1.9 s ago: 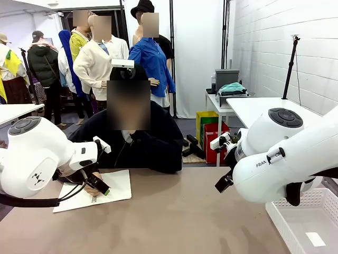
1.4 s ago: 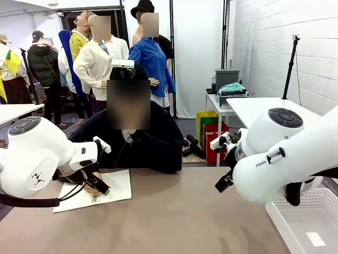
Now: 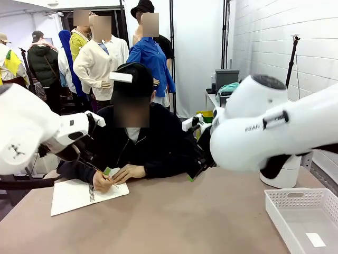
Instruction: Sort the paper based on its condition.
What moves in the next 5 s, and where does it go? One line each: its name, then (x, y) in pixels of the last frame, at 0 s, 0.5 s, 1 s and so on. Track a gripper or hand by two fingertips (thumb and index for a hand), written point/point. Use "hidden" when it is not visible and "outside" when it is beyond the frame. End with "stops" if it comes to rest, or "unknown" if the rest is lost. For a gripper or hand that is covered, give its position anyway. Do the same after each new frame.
hand on the right: (116, 174)/(112, 179) (119, 175)/(115, 181) (121, 176)/(118, 183) stops
robot's left gripper: (112, 174)/(95, 165) (100, 151)/(85, 142) (85, 126)/(72, 120) (83, 124)/(70, 118) (84, 116)/(71, 113) (73, 106)/(59, 104) (68, 109)/(54, 104) (70, 108)/(55, 102) (70, 108)/(55, 102) (63, 109)/(48, 103) (61, 105)/(45, 99)
robot's right gripper: (209, 166)/(191, 179) (208, 137)/(191, 149) (219, 101)/(202, 113) (223, 89)/(206, 100) (229, 75)/(211, 82) (241, 68)/(224, 72) (252, 74)/(237, 80) (255, 75)/(240, 81) (255, 75)/(241, 81) (255, 75)/(241, 81) (261, 69)/(247, 75)

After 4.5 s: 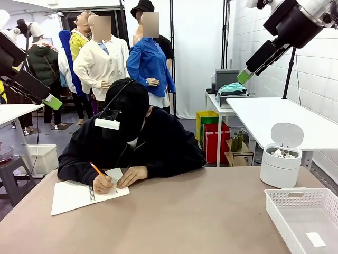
white spiral notebook: (90, 191) (90, 191) (90, 191) (90, 191) (90, 191) (91, 191) (94, 190) (97, 189) (99, 189) stops
orange pencil: (104, 177) (104, 177) (102, 177) (102, 177) (100, 177) (95, 178) (91, 184) (86, 189) (83, 193) stops
white sheet of notebook paper: (108, 185) (108, 185) (108, 185) (108, 185) (108, 185) (109, 185) (112, 185) (115, 186) (117, 186) (118, 185) (117, 180)
hand on the left: (111, 181)/(112, 186) (110, 182)/(112, 186) (109, 182)/(111, 186) (109, 182)/(110, 186) (107, 180)/(109, 185) (102, 181)/(103, 187) (96, 188)/(94, 194) (90, 195)/(84, 201) (90, 196)/(84, 203) (98, 189)/(96, 199) (98, 189)/(96, 199)
hand on the right: (121, 177)/(117, 185) (121, 177)/(117, 185) (121, 177)/(117, 185) (121, 177)/(117, 185) (121, 177)/(117, 185) (119, 179)/(115, 186) (114, 182)/(112, 190) (109, 186)/(109, 194) (108, 186)/(109, 193) (114, 180)/(112, 185) (123, 173)/(128, 178)
robot's left gripper: (63, 109)/(48, 103) (61, 105)/(45, 99) stops
robot's right gripper: (255, 75)/(241, 81) (261, 69)/(247, 75) (271, 62)/(256, 68) (270, 63)/(255, 70) (270, 63)/(255, 69) (257, 64)/(244, 70) (251, 60)/(238, 67) stops

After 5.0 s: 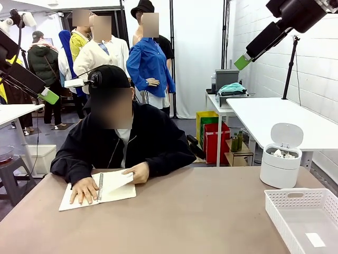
white sheet of notebook paper: (117, 180) (116, 174) (117, 175) (127, 165) (127, 155) (118, 156) (112, 157) (121, 155) (143, 151) (193, 175) (207, 195)
hand on the left: (98, 189)/(96, 199) (98, 189)/(96, 199) (98, 189)/(96, 199) (92, 171)/(86, 185) (96, 154)/(107, 172) (109, 152)/(119, 167) (107, 152)/(117, 157) (114, 148)/(127, 158) (114, 142)/(134, 161) (95, 144)/(110, 153) (79, 146)/(90, 155)
hand on the right: (123, 173)/(128, 178) (128, 167)/(126, 173) (125, 171)/(130, 175) (137, 164)/(130, 171) (139, 156)/(126, 160) (124, 154)/(116, 153) (117, 151)/(111, 145) (117, 143)/(109, 146) (135, 141)/(136, 149) (182, 175)/(190, 179) (181, 175)/(188, 184)

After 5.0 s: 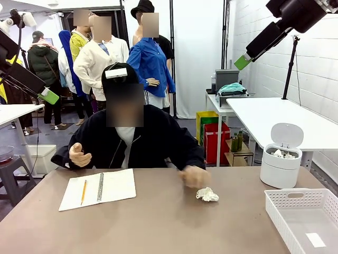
white spiral notebook: (99, 189) (99, 189) (99, 189) (93, 190) stops
orange pencil: (83, 193) (83, 193) (81, 189) (95, 157) (104, 163) (111, 175) (111, 176) (111, 176) stops
hand on the left: (79, 146)/(90, 155) (86, 181)/(78, 190) (86, 188)/(81, 194) (101, 159)/(104, 164) (111, 166)/(114, 170) (118, 179)/(120, 183) (119, 179)/(120, 183) (118, 179)/(120, 183) stops
hand on the right: (181, 175)/(188, 184) (145, 171)/(148, 183) (124, 174)/(119, 180) (117, 173)/(111, 180) (119, 173)/(114, 180) (122, 174)/(119, 180) stops
robot's right gripper: (251, 61)/(238, 67) (251, 61)/(238, 67) (251, 62)/(238, 68) (252, 113)/(238, 116) (241, 148)/(227, 156) (222, 170)/(207, 179) (219, 168)/(205, 178) (221, 186)/(208, 194) (218, 194)/(206, 203) (212, 196)/(201, 206) (209, 195)/(199, 205)

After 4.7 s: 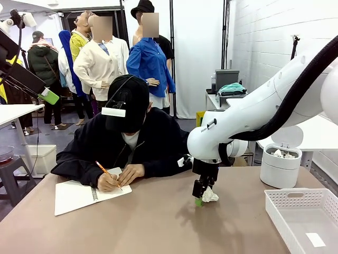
white sheet of notebook paper: (207, 195) (207, 195) (207, 196) (206, 194) (208, 180) (225, 151) (249, 132) (269, 132) (279, 136) (285, 145) (282, 146)
robot's right gripper: (209, 195)/(199, 206) (209, 195)/(199, 205) (209, 195)/(199, 205) (206, 198)/(202, 202) (206, 185)/(206, 186) (219, 155)/(218, 155) (257, 129)/(256, 129) (276, 136)/(275, 137) (277, 138)/(276, 139) (287, 148)/(286, 149) (283, 149)/(282, 149)

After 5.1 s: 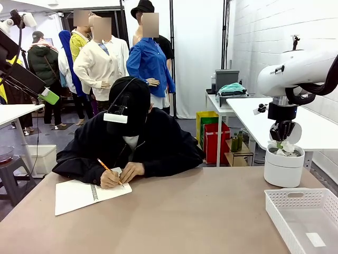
white spiral notebook: (91, 190) (91, 190) (91, 190) (91, 190) (97, 192) stops
orange pencil: (111, 173) (109, 173) (109, 173) (93, 166) (80, 186) (77, 193) stops
hand on the left: (118, 176)/(119, 180) (116, 177)/(118, 181) (116, 176)/(117, 181) (99, 170)/(101, 176) (81, 187)/(80, 195) (87, 195)/(80, 202) (91, 198)/(84, 205) (93, 200)/(88, 206) (95, 196)/(91, 203) (96, 193)/(93, 202) (97, 193)/(94, 202)
hand on the right: (123, 172)/(120, 179) (123, 173)/(119, 179) (123, 173)/(118, 179) (118, 169)/(112, 175) (126, 167)/(121, 180) (113, 186)/(114, 199) (110, 191)/(109, 202) stops
robot's right gripper: (282, 148)/(281, 149) (281, 149)/(280, 149) (284, 145)/(277, 149) (287, 142)/(274, 148) (279, 141)/(267, 146) (269, 142)/(257, 142) (256, 144)/(245, 143) (259, 145)/(248, 144) (259, 145)/(247, 144) (259, 145)/(247, 144) (246, 135)/(237, 134)

